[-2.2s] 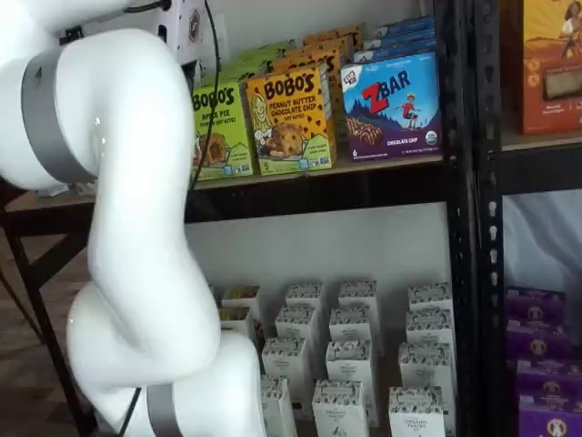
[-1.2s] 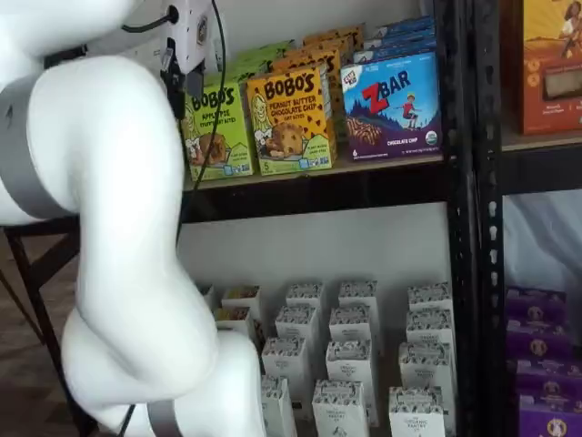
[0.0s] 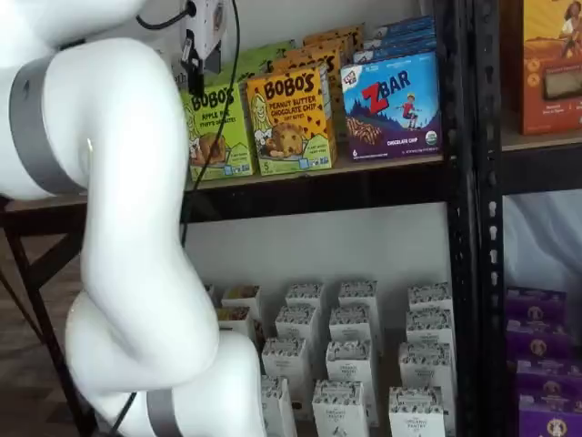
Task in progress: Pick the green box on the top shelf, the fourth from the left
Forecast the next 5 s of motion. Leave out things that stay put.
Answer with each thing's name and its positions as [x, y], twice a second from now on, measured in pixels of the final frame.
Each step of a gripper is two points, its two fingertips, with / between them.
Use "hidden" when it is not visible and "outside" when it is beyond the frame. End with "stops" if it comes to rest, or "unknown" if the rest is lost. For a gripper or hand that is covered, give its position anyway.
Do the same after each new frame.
white gripper with black fingers: [196, 97]/[214, 74] [206, 94]/[221, 71] [213, 97]/[228, 74] [216, 101]/[230, 77] [216, 103]/[230, 79] [216, 105]/[230, 81] [216, 106]/[229, 83] [216, 108]/[229, 84] [216, 109]/[230, 86] stops

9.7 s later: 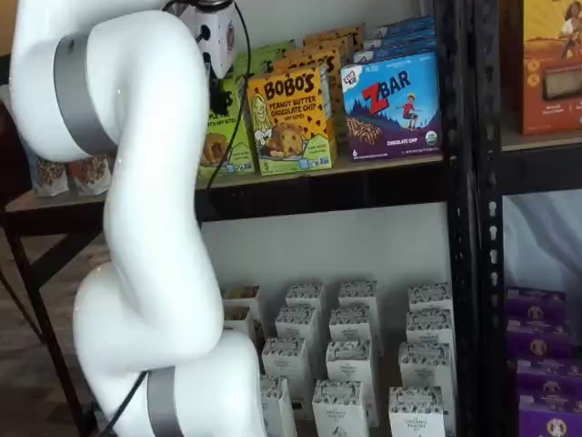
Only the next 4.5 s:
green Bobo's apple pie box: [217, 128] [217, 128] [215, 126] [211, 119] [207, 112] [204, 112] [202, 114] [200, 118] [202, 126] [203, 137]
white gripper with black fingers: [220, 116]/[228, 100] [219, 116]/[227, 100] [217, 112]/[226, 96] [213, 104]/[221, 89] [208, 98]/[217, 82] [204, 96]/[213, 81] [202, 98]/[212, 82] [202, 101]/[213, 86] [204, 109]/[215, 92] [206, 119]/[217, 103]

